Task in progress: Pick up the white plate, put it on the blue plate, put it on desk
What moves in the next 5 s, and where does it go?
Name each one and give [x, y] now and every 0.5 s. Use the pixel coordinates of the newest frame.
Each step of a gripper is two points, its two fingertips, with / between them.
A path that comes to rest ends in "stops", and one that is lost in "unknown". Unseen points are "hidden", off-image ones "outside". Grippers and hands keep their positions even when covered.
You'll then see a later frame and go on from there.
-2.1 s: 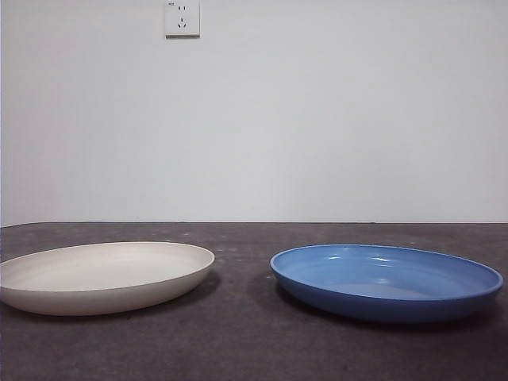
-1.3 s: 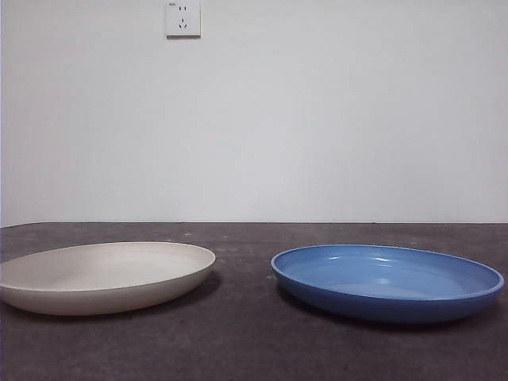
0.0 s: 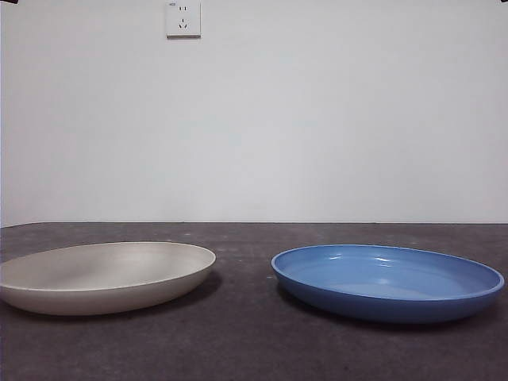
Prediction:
white plate: [105, 278] [105, 278] [105, 278] [105, 278] [105, 278] [105, 278] [105, 278] [115, 260] [143, 222] [220, 164] [318, 158]
left gripper: [17, 2]/[0, 40] [30, 10]/[0, 50] [59, 49]/[0, 89] [59, 146]/[0, 184] [71, 197]/[0, 232] [78, 217]/[0, 252] [72, 238]/[10, 261] [56, 243]/[22, 255] [60, 219]/[47, 227] [138, 162]/[126, 170] [227, 154]/[217, 162]

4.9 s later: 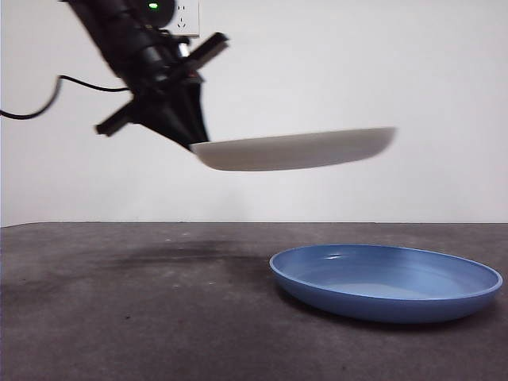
white plate: [294, 149] [377, 179] [389, 225] [394, 243] [385, 264] [383, 270] stops
left gripper: [207, 147]/[196, 154] [277, 172]/[268, 182] [287, 209]/[278, 219] [291, 223]/[281, 232] [307, 226]/[272, 241] [325, 199]/[264, 227] [314, 128]/[244, 169] [298, 21]/[228, 61] outside outside outside

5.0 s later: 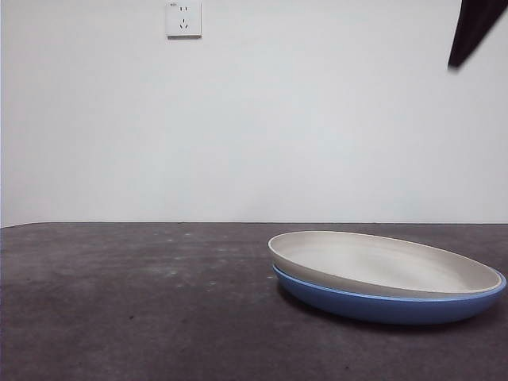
white plate: [383, 270] [383, 270] [383, 270] [381, 270] [376, 269] [368, 253] [326, 217] [268, 220] [252, 255] [249, 268] [252, 273]
blue plate: [388, 285] [388, 285] [388, 285] [386, 285] [381, 284] [374, 269] [331, 232] [273, 235] [257, 270] [254, 283] [256, 289]
right gripper: [452, 68]/[506, 124] [439, 178]/[506, 228] [423, 219]/[502, 264] [426, 248]/[491, 279] [450, 269]/[484, 279] [452, 259]/[475, 258] [411, 223]/[432, 223] [359, 226]/[378, 226] [347, 258]/[366, 257] [341, 262]/[365, 264] [320, 234]/[386, 267]

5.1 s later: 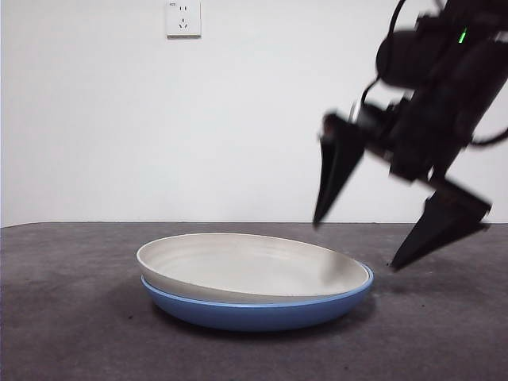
right gripper: [315, 226]/[392, 268] [359, 56]/[447, 122] outside outside outside outside outside outside outside outside outside

